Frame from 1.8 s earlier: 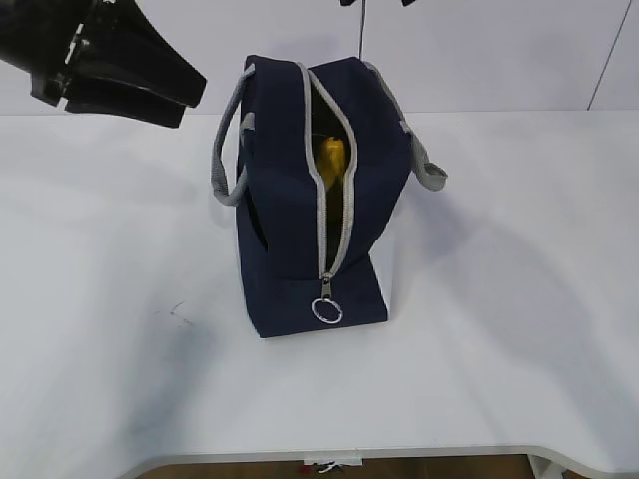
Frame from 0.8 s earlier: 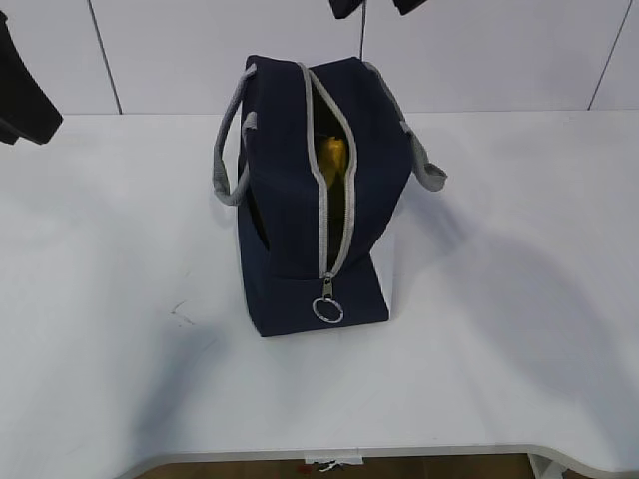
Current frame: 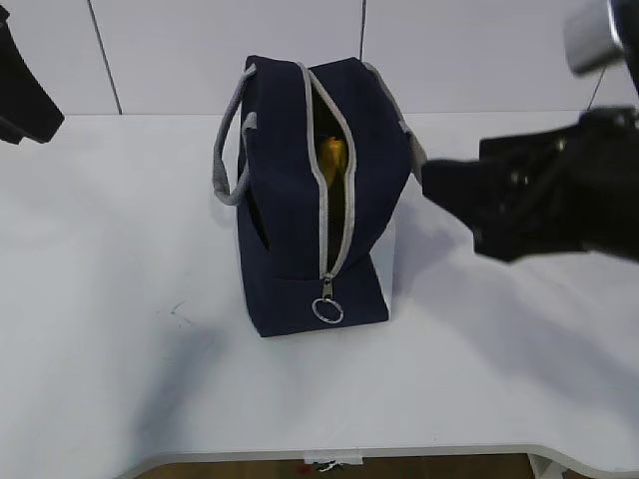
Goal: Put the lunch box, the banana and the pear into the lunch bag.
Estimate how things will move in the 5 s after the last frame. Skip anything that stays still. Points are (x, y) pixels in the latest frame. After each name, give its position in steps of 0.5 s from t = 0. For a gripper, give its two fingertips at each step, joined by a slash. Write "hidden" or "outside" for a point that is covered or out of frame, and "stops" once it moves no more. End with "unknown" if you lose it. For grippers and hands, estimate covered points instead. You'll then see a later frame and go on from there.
robot's left gripper: (24, 130)/(50, 130) (42, 126)/(66, 123) (44, 125)/(68, 122) (45, 125)/(69, 122) (45, 125)/(68, 122) (45, 125)/(68, 122) (45, 125)/(68, 122) (45, 125)/(68, 122) (54, 122)/(77, 117) (51, 139)/(74, 135) (41, 194)/(64, 193)
robot's right gripper: (422, 179)/(473, 157) (427, 298)/(471, 268) (359, 347)/(396, 313) (339, 361)/(374, 333) (313, 325)/(348, 301) (311, 330)/(337, 310) (318, 333)/(335, 320) (332, 326)/(333, 325) (333, 320)/(334, 319) (356, 296)/(358, 295) (354, 242)/(355, 241)

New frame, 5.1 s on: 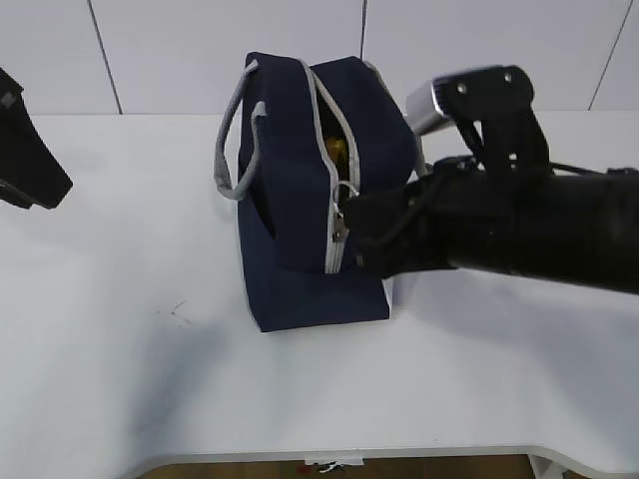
navy lunch bag: (318, 191) (302, 180) (280, 173) (277, 173) (274, 163) (265, 176) (254, 182) (250, 187) (249, 191) (242, 201) (236, 210)
robot's left gripper: (36, 195)/(59, 195) (37, 188)/(57, 192) (137, 189)/(159, 194) (177, 170)/(206, 176) (204, 161)/(207, 162) (186, 186)/(186, 186) (167, 198)/(167, 198) (158, 208)/(158, 208) (152, 203)/(152, 203) (141, 202)/(141, 202) (132, 213)/(134, 214)
robot's right gripper: (348, 215)/(349, 215) (301, 95)/(303, 95) (260, 80)/(261, 80) (257, 84)/(258, 84) (250, 51)/(251, 51) (255, 49)/(256, 48) (278, 45)/(280, 44) (287, 14)/(288, 14) (334, 35)/(335, 35) (340, 50)/(341, 50) (309, 55)/(310, 55)

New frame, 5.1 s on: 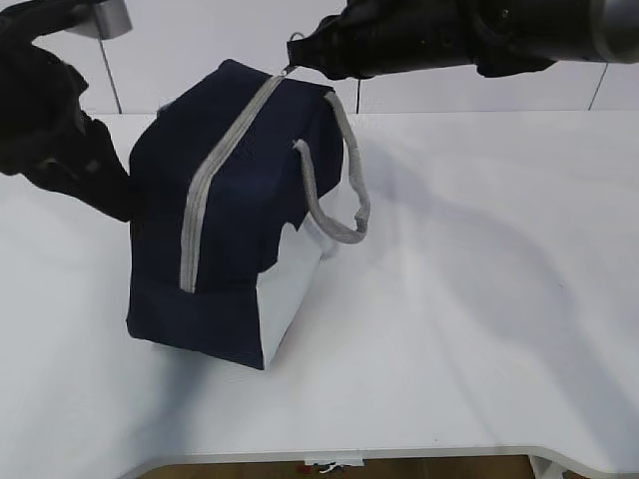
navy lunch bag: (235, 212) (229, 215) (223, 218) (220, 218) (215, 219) (215, 219) (212, 219) (206, 220) (200, 225) stops
robot's left gripper: (129, 206)/(134, 210) (116, 78)/(143, 83) (181, 64)/(213, 64) (202, 89)/(218, 89) (204, 104)/(205, 104) (204, 103)/(205, 103) (204, 97)/(204, 97) (192, 88)/(193, 88) (182, 88)/(183, 89) stops
robot's right gripper: (306, 57)/(307, 56) (299, 61)/(300, 61) (296, 62)/(297, 62) (295, 63)/(296, 63) (293, 64)/(294, 64) (307, 57)/(308, 57) (315, 83)/(316, 83) (325, 110)/(325, 110) (322, 133)/(323, 133) (325, 140)/(326, 140) (326, 142)/(327, 142)

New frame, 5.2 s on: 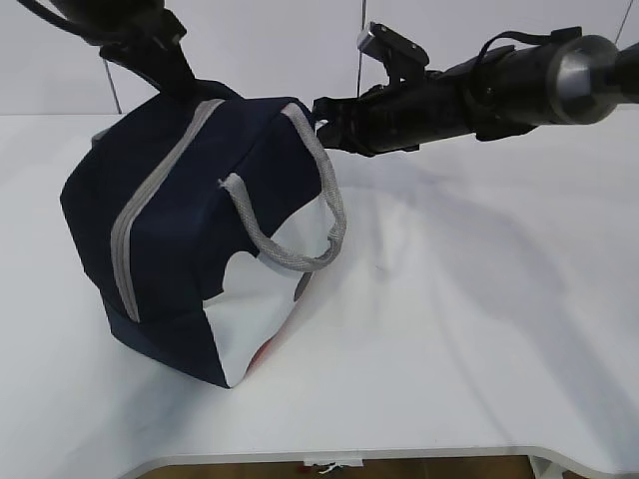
robot's left gripper: (183, 93)/(184, 93) (184, 95)/(185, 95) (175, 96)/(196, 99) (133, 68)/(164, 69) (27, 45)/(61, 48) outside outside stops
robot's right gripper: (326, 141)/(327, 141) (326, 113)/(349, 120) (311, 61)/(340, 68) (290, 51)/(316, 56) (281, 56)/(303, 63) outside/(315, 5) outside outside (478, 3)/outside (545, 111)/(551, 84) (565, 121)/(571, 91)

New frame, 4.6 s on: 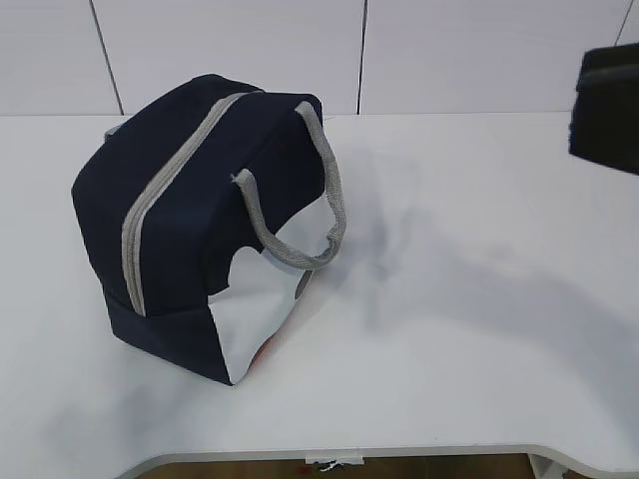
robot's right gripper: (552, 116)/(559, 88) (565, 119)/(572, 90) (566, 104)/(576, 78) (574, 62)/(591, 45) (616, 81)/outside outside outside stops

